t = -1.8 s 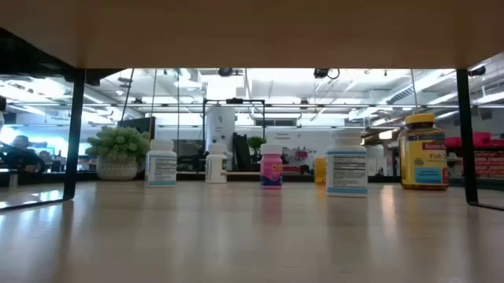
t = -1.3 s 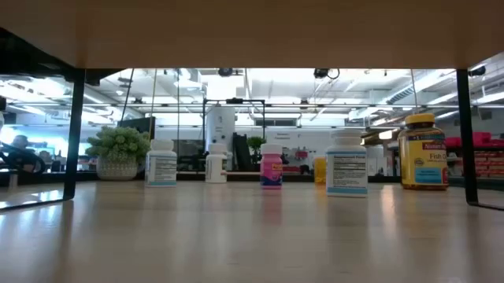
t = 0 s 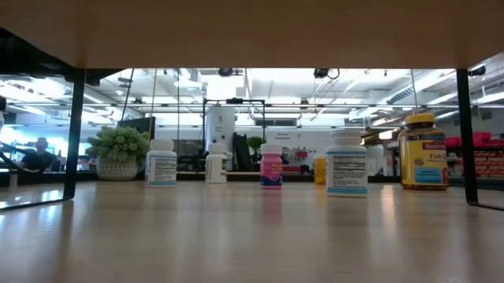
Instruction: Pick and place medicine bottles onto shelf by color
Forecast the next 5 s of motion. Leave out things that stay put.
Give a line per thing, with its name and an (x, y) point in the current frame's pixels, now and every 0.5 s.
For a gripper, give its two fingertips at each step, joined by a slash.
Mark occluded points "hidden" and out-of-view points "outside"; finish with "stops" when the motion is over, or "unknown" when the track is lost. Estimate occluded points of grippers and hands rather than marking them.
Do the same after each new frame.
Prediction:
black robot gripper: (131, 65)/(128, 51) (139, 67)/(135, 51) outside outside outside outside outside outside outside (248, 94)/(257, 81) (248, 83)/(261, 71)

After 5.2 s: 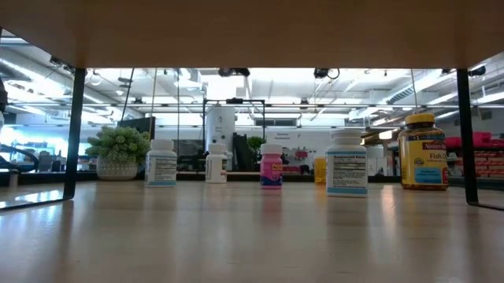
yellow fish oil bottle: (423, 153) (423, 153) (423, 153) (422, 152) (422, 153) (410, 117) (377, 63) hidden hidden hidden hidden
black robot gripper: (248, 75)/(263, 64) (414, 104)/(443, 105) (408, 117)/(436, 118) (404, 130)/(430, 127) (406, 130)/(429, 128) (398, 94)/(420, 92) (368, 38)/(391, 39) outside outside outside outside

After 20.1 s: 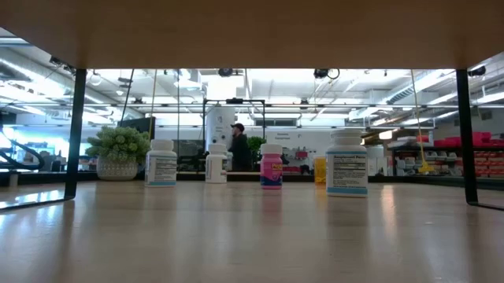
large white bottle with blue-striped label: (346, 164) (346, 164) (346, 164) (346, 164) (346, 164) (346, 164) (346, 164) (345, 163) (337, 91) (351, 46) hidden
black robot gripper: outside outside outside outside (319, 87)/(354, 106) (324, 110)/(360, 127) (330, 137)/(364, 148) (335, 140)/(359, 146) (328, 67)/(351, 75) (342, 20)/(365, 30) outside

